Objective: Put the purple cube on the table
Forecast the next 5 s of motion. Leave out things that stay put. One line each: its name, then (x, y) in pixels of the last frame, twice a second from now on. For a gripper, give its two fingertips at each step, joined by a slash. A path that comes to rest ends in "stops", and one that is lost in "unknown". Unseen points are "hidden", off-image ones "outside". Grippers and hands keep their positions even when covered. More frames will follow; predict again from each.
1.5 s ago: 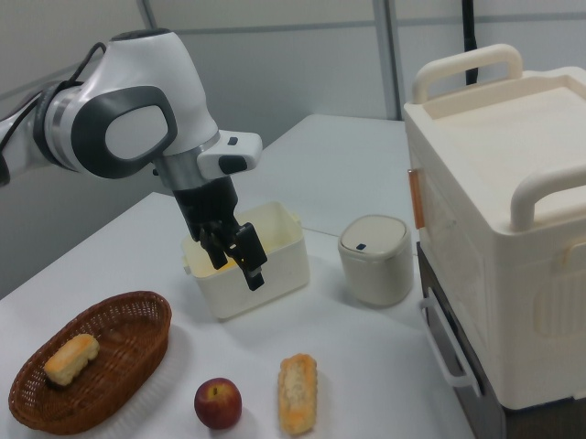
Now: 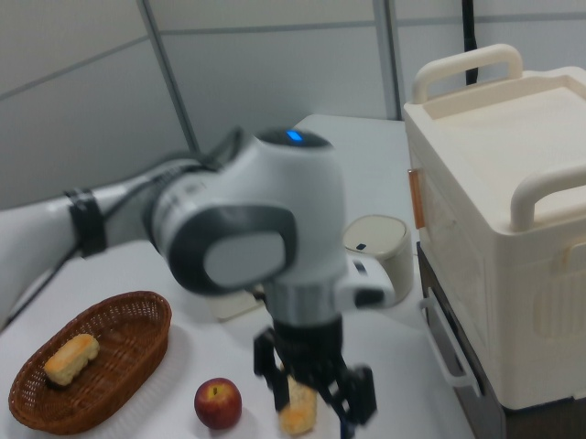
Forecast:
gripper: outside/(287, 411) outside outside outside outside outside outside (333, 424)/(288, 398) (292, 362)/(254, 340) (272, 305)/(236, 288) (239, 276)/(204, 258)

